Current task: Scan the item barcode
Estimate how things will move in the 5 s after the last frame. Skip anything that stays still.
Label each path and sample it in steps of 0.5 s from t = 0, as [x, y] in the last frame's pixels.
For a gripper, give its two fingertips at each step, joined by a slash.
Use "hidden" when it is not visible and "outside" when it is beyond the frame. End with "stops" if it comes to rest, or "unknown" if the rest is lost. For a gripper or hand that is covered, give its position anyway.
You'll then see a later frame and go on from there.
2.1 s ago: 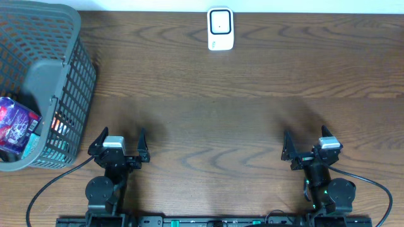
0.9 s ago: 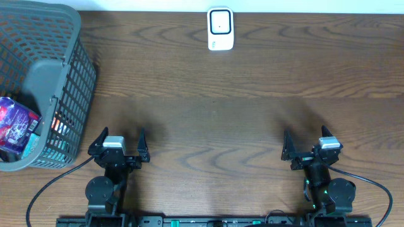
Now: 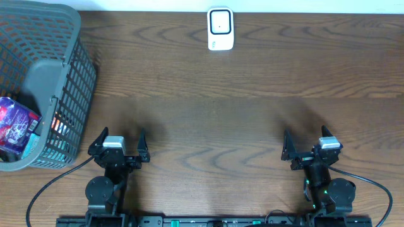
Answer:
purple and red package: [15, 125] [15, 125] [15, 125] [15, 125] [15, 125] [15, 125] [15, 125] [15, 125] [15, 125] [15, 125] [14, 97]
left gripper: [106, 127]/[143, 129] [106, 127]/[143, 129] [128, 126]/[160, 135] [124, 120]/[162, 143] [66, 69]/[136, 73] [29, 26]/[95, 33] [0, 55]/[22, 66] [1, 89]/[28, 92] [3, 110]/[30, 113] [6, 112]/[28, 114] [5, 87]/[20, 92]

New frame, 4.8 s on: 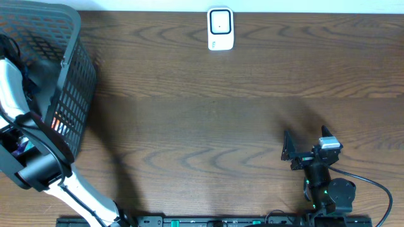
purple and red package: [15, 125] [12, 55] [20, 24] [124, 34] [176, 48] [193, 65] [207, 78] [207, 80] [208, 81] [207, 85] [206, 96]
red candy bar: hidden [6, 108] [24, 112] stops
left gripper: [8, 112]/[27, 115] [1, 49]/[11, 58] [0, 20]/[9, 35] [103, 22]/[102, 38] [159, 35]/[159, 49] [183, 55]/[192, 64] [203, 72]/[218, 77] [203, 73]/[218, 79] [203, 75]/[218, 81] [203, 78]/[219, 84] [203, 88]/[224, 96]

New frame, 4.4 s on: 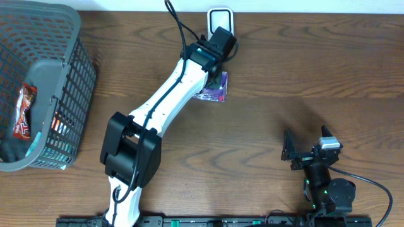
purple and red package: [208, 83] [206, 94] [205, 106] [203, 117] [203, 116] [205, 115] [216, 104] [235, 93] [242, 96] stops
left gripper: [203, 76]/[218, 82] [203, 86]/[223, 94] [202, 96]/[227, 106] [202, 106]/[232, 117] [203, 111]/[227, 123] [207, 111]/[225, 123] [218, 99]/[235, 110] [232, 88]/[251, 100] [172, 49]/[199, 59] [52, 43]/[80, 53] [12, 77]/[36, 86]

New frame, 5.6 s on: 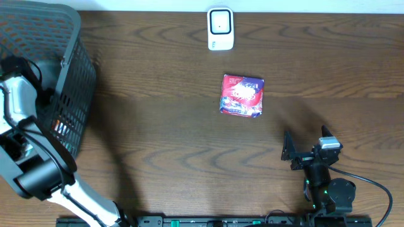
small orange pack: [59, 126] hidden hidden [75, 63] [179, 66] [209, 90] [210, 99] stops
left gripper: [35, 117]/[56, 123] [22, 94]/[40, 100] [9, 71]/[25, 77] [66, 56]/[75, 68] [172, 58]/[177, 74] [193, 66]/[202, 81] [161, 43]/[177, 58] [33, 65]/[53, 75] [25, 102]/[42, 107] [32, 131]/[49, 134] [34, 125]/[49, 129]

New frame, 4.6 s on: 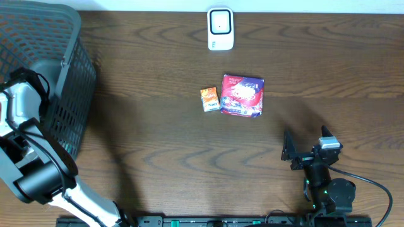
teal packet: hidden hidden [48, 134] [48, 134] [48, 136] hidden [50, 131] [29, 84] [100, 36] [175, 63] [196, 85]
left gripper: [33, 136]/[50, 139] [35, 123]/[49, 126] [37, 110]/[47, 113] [37, 112]/[47, 115] [34, 117]/[48, 119] [33, 131]/[50, 134] [36, 123]/[48, 126] [20, 80]/[30, 85] [93, 36]/[102, 46] [173, 60]/[183, 69] [194, 79]/[210, 88]

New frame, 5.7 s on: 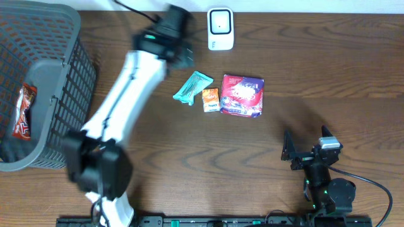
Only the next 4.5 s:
red candy bar: [24, 112] [20, 112] [16, 112] [16, 112] [29, 116] [36, 115] [42, 114] [44, 113] stops
grey plastic basket: [38, 86] [29, 83] [23, 81] [24, 81] [29, 81] [38, 81] [43, 81] [46, 81] stops
left gripper: [170, 55]/[189, 64] [52, 33]/[79, 42] [20, 51]/[40, 59] [33, 67]/[46, 71] [48, 67]/[57, 68] [61, 55]/[68, 58] [70, 48]/[76, 52] [75, 47]/[80, 52] [72, 41]/[77, 50] [34, 53]/[51, 63]

